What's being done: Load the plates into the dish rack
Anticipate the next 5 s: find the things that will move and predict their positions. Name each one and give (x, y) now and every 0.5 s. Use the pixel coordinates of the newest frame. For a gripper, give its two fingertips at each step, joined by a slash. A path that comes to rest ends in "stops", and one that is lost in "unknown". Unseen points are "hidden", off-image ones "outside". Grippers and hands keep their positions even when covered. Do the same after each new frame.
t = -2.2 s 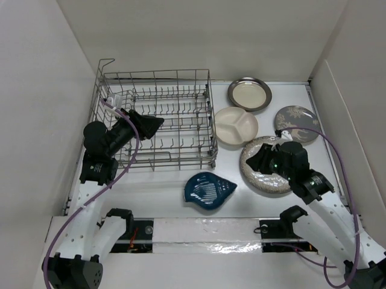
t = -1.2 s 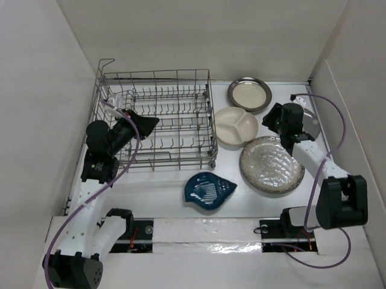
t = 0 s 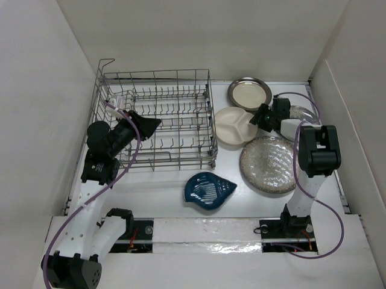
cream divided plate: (236, 126) (235, 125) (239, 124) (249, 108) (231, 77) (194, 87) (195, 104) (202, 112) (203, 116) stops
robot's right gripper: (250, 122)/(257, 126) (250, 125)/(255, 128) (253, 127)/(253, 128) (276, 118)/(277, 119) (258, 59)/(260, 59) (211, 81)/(213, 81) (214, 91)/(216, 91) (221, 100)/(223, 100) (218, 104)/(219, 104) (215, 104)/(216, 104) (210, 107)/(212, 106)

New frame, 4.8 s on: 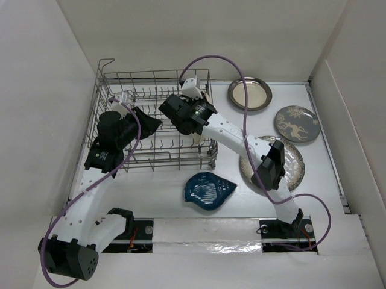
cream plate with metallic rim: (250, 94) (250, 94) (250, 94) (250, 94) (250, 94) (250, 94) (249, 92) (252, 81) (241, 50) (219, 69) (196, 88)
robot's left gripper: (156, 122)/(160, 121) (156, 121)/(160, 120) (157, 123)/(161, 121) (157, 123)/(161, 121) (157, 123)/(161, 122) (157, 124)/(161, 123) (152, 124)/(157, 122) (151, 120)/(157, 119) (151, 119)/(158, 118) (148, 110)/(161, 107) (151, 111)/(162, 105)
robot's right gripper: (211, 106)/(212, 106) (198, 112)/(208, 111) (195, 105)/(214, 105) (264, 92)/(269, 96) (262, 104)/(268, 115) (257, 107)/(260, 116) (255, 106)/(255, 106) (267, 97)/(267, 97) (240, 59)/(241, 59) (210, 82)/(210, 83) (212, 96)/(212, 96)

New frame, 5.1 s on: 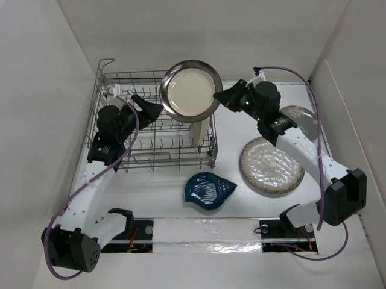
cream plate with metallic rim: (191, 92) (186, 95) (178, 98) (170, 100) (163, 97) (158, 88) (159, 98) (183, 100) (192, 108) (189, 113) (189, 116)
robot's left gripper: (151, 111)/(162, 105) (157, 108)/(168, 103) (162, 103)/(164, 102) (155, 102)/(159, 101) (142, 106)/(146, 105) (141, 91)/(145, 89) (143, 97)/(148, 96) (170, 95)/(175, 95) (172, 97)/(177, 97) (171, 106)/(176, 106) (175, 107)/(180, 108)
robot's right gripper: (214, 94)/(214, 94) (210, 97)/(210, 97) (200, 102)/(200, 102) (193, 103)/(197, 106) (199, 97)/(205, 101) (212, 95)/(222, 98) (248, 88)/(261, 91) (250, 103)/(263, 106) (251, 109)/(264, 111) (249, 111)/(262, 112) (248, 111)/(262, 113)

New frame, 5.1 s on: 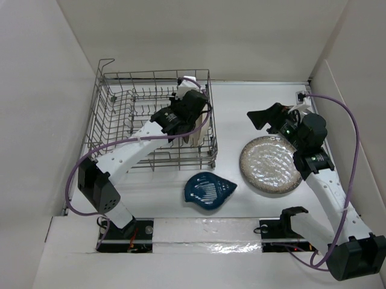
grey reindeer plate: (297, 124) (297, 124) (297, 124) (297, 124) (297, 124) (297, 124) (297, 124) (296, 121) (292, 110) (278, 98) (230, 88)
robot's left gripper: (175, 111)/(179, 111) (176, 117)/(181, 117) (179, 116)/(183, 117) (182, 120)/(190, 120) (174, 113)/(194, 112) (173, 106)/(176, 106) (168, 115)/(176, 116) (167, 115)/(176, 115) (164, 115)/(176, 115) (170, 112)/(187, 112) (184, 96)/(201, 97)
robot's right gripper: (248, 112)/(261, 114) (248, 114)/(261, 115) (248, 115)/(260, 117) (254, 114)/(266, 118) (278, 108)/(287, 116) (322, 130)/(323, 133) (312, 141)/(314, 154) (306, 132)/(307, 142) (306, 131)/(306, 131) (298, 108)/(298, 108) (247, 97)/(247, 97)

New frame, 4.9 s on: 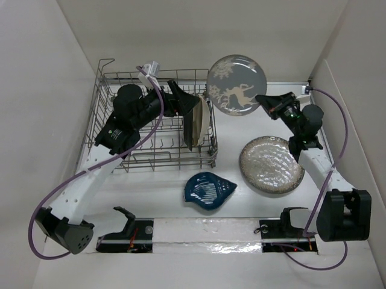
grey reindeer plate: (236, 85) (206, 99) (179, 94) (153, 87) (139, 104) (133, 121) (133, 122) (133, 125) stops
robot's left gripper: (182, 97)/(199, 98) (184, 98)/(196, 97) (176, 100)/(180, 99) (136, 83)/(140, 82) (124, 98)/(129, 97) (119, 114)/(124, 113) (123, 115)/(127, 115) (125, 114)/(130, 115) (127, 121)/(132, 122) (117, 115)/(138, 112) (134, 97)/(136, 97)
robot's right gripper: (258, 95)/(258, 95) (227, 105)/(227, 105) (215, 108)/(216, 113) (225, 107)/(227, 110) (240, 120)/(246, 120) (239, 127)/(246, 127) (240, 127)/(247, 126) (240, 128)/(247, 127) (240, 127)/(247, 127) (234, 144)/(236, 144) (231, 186)/(240, 188)

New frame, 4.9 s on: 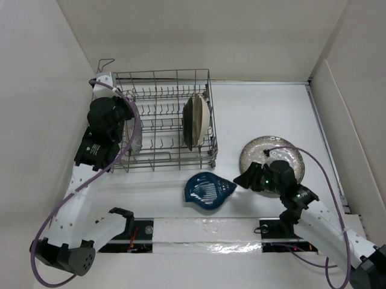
blue shell-shaped plate: (209, 191) (209, 191) (206, 192) (220, 185) (220, 166) (213, 146) (206, 129) (191, 124) (161, 112) (150, 115) (150, 121)
robot's left gripper: (126, 98)/(129, 98) (164, 109)/(167, 110) (166, 114)/(171, 116) (180, 117)/(186, 123) (192, 89)/(206, 101) (185, 114)/(201, 127) (196, 123)/(200, 125) (181, 121)/(185, 123) (146, 109)/(152, 109) (136, 118)/(142, 119) (135, 115)/(140, 116)
robot's right gripper: (233, 180)/(239, 182) (227, 190)/(237, 195) (225, 189)/(225, 189) (238, 181)/(238, 181) (249, 141)/(250, 141) (234, 121)/(234, 121) (225, 114)/(225, 114) (215, 112)/(221, 113) (228, 116)/(235, 115) (232, 132)/(240, 131) (234, 136)/(241, 134)

